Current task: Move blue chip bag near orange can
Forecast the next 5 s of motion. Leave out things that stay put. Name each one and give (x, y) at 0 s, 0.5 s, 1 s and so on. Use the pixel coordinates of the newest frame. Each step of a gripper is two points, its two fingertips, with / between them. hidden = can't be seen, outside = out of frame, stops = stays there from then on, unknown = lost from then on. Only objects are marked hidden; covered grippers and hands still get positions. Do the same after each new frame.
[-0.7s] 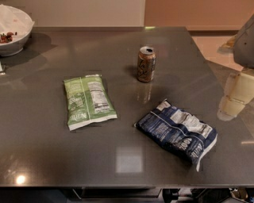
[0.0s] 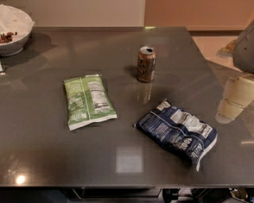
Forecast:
blue chip bag: (177, 132) (177, 132) (177, 132) (177, 132) (177, 132) (177, 135) (177, 131) (179, 122) (184, 108) (185, 98) (183, 91)
robot gripper: (220, 121)/(217, 54) (212, 132)/(208, 68) (204, 142)/(199, 82) (199, 150)/(193, 92) (196, 157)/(187, 99) (188, 147)/(183, 111) (186, 136)/(183, 117) (187, 123)/(187, 114) (190, 109)/(191, 101) (190, 100)/(191, 92) (188, 93)/(189, 86)

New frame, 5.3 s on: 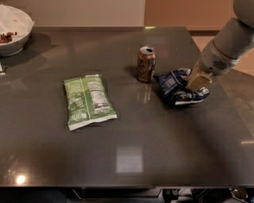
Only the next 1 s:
robot gripper: (186, 88)/(187, 82) (183, 88)/(184, 80) (181, 93)/(183, 80)

